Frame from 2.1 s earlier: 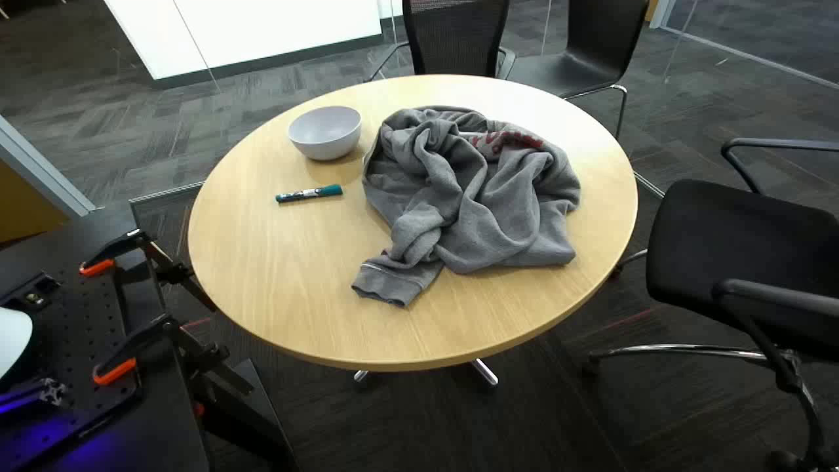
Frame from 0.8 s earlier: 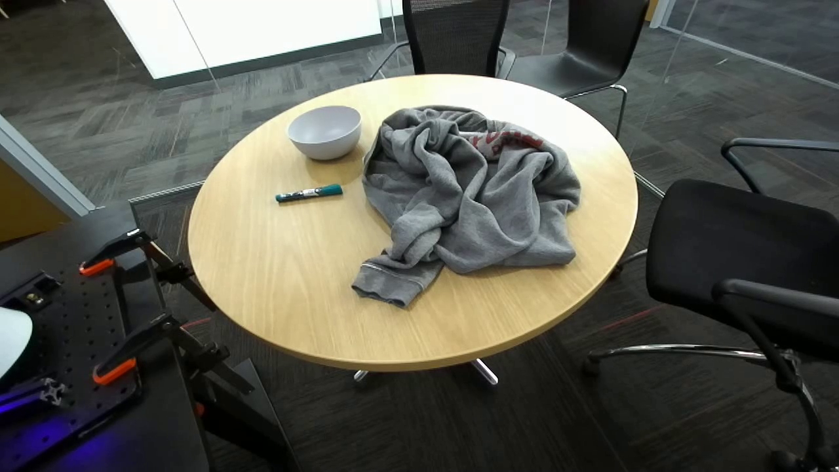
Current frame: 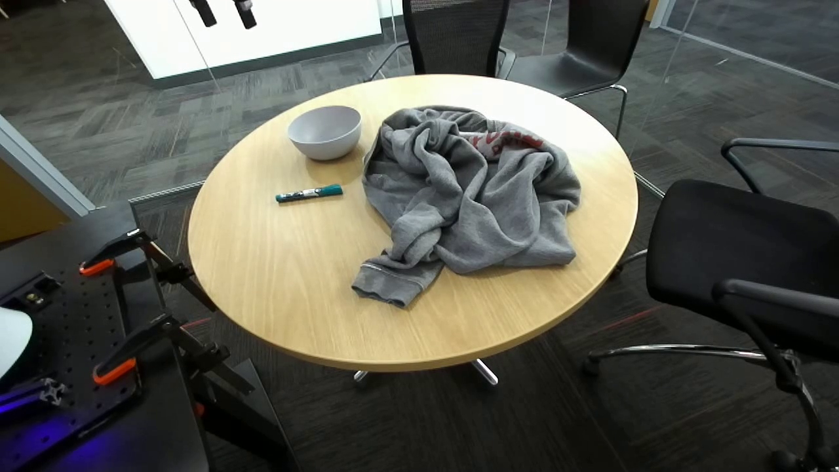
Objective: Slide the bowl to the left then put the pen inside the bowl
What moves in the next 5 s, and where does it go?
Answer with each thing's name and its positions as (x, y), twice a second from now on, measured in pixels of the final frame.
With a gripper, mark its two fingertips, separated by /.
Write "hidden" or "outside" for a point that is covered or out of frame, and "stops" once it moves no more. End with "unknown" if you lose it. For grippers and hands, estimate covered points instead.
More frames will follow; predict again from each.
light gray bowl: (325, 132) (325, 132) (325, 132) (325, 132) (325, 132) (325, 132) (327, 131) (328, 129) (324, 124) (316, 116) (308, 111)
gripper: (251, 27)/(214, 26) (269, 64)/(233, 61) (282, 90)/(248, 88) (297, 105)/(266, 103) (304, 109)/(273, 106) (308, 116)/(277, 113) (321, 125)/(291, 120) (319, 128)/(305, 126) (308, 122)/(305, 122) (295, 118)/(292, 118) (285, 115)/(281, 115)

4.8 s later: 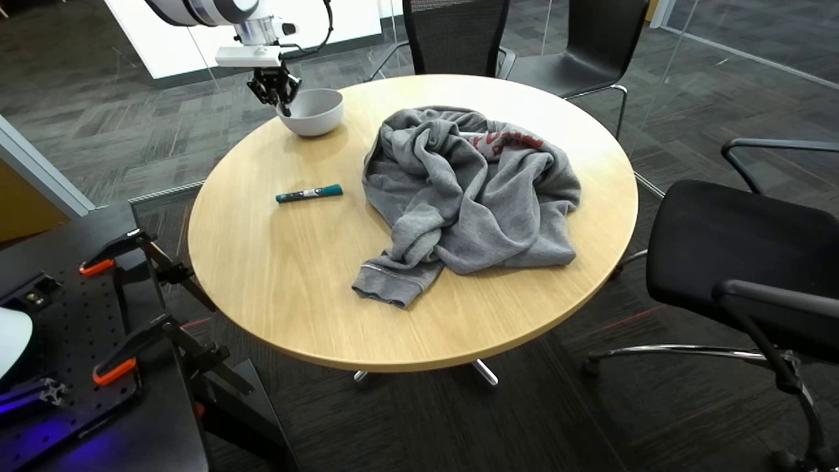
gripper: (288, 116)/(284, 116) (290, 123)/(275, 123) (302, 116)/(272, 117) (306, 88)/(275, 92) (305, 78)/(277, 77) (291, 100)/(273, 89) (283, 134)/(280, 114) (284, 156)/(296, 130) (293, 173)/(307, 145) (297, 184)/(310, 156) (302, 195)/(311, 167)

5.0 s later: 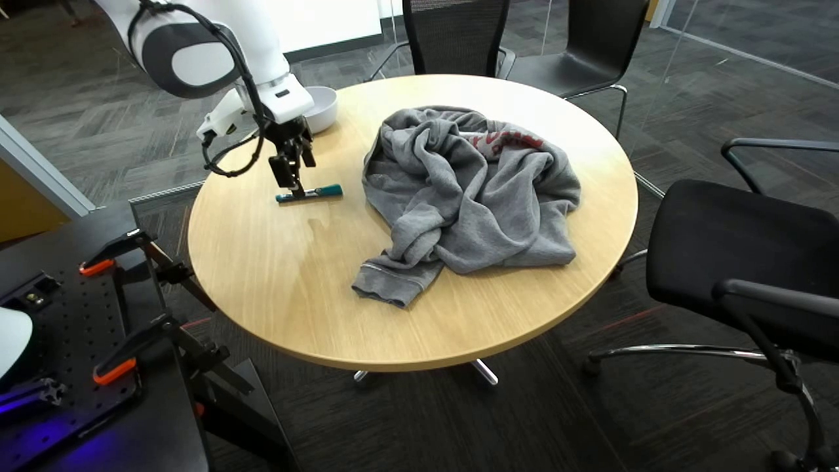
green-capped marker pen: (309, 194) (309, 194) (309, 194) (313, 173) (319, 144) (324, 116) (316, 88) (309, 74) (305, 84) (306, 95) (308, 105)
gripper: (302, 195)/(311, 167) (305, 199)/(312, 171) (309, 200)/(313, 181) (313, 195)/(314, 189) (322, 178)/(322, 173) (328, 122)/(326, 119) (321, 85)/(316, 84) (312, 73)/(306, 73) (308, 83)/(302, 83) (309, 91)/(302, 91) (316, 83)/(291, 84)

